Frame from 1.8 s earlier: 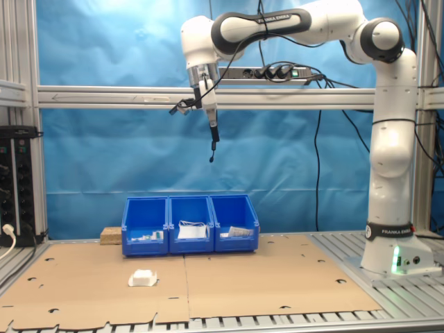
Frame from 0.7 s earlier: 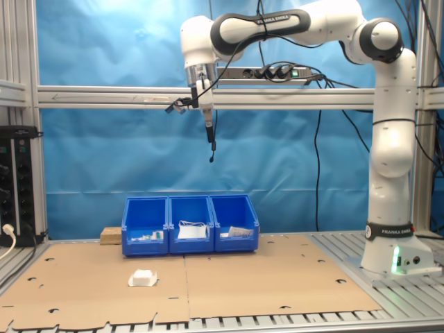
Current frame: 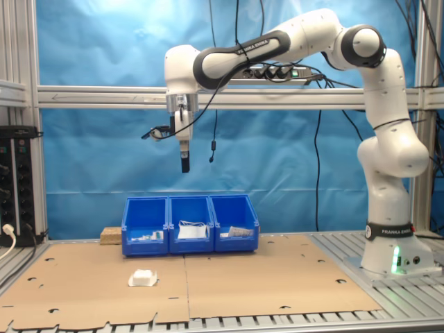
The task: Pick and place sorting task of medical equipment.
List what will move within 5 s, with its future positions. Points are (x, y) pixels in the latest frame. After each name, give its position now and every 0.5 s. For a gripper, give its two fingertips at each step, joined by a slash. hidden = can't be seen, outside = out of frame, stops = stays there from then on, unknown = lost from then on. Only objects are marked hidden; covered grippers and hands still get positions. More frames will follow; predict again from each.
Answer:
robot gripper: (185, 171)/(187, 168) (172, 211)/(175, 205) (160, 248)/(165, 238) (147, 265)/(152, 255) (138, 278)/(144, 266) (138, 283)/(144, 272) (138, 285)/(144, 274) (138, 287)/(144, 276) (138, 286)/(142, 278) (138, 284)/(141, 278) (142, 275)/(145, 270)

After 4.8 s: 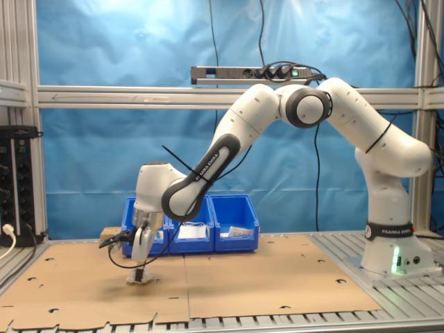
white wrapped gauze roll: (140, 276) (151, 263) (162, 250) (187, 213) (212, 195) (226, 193) (231, 192) (232, 192) (232, 215) (232, 224) (233, 226)
robot gripper: (137, 280)/(141, 275) (149, 267)/(152, 262) (160, 255)/(162, 250) (183, 217)/(187, 214) (207, 198)/(213, 195) (221, 195)/(227, 193) (226, 195)/(233, 193) (227, 195)/(233, 193) (226, 195)/(234, 193) (220, 179)/(225, 178) (213, 160)/(215, 159)

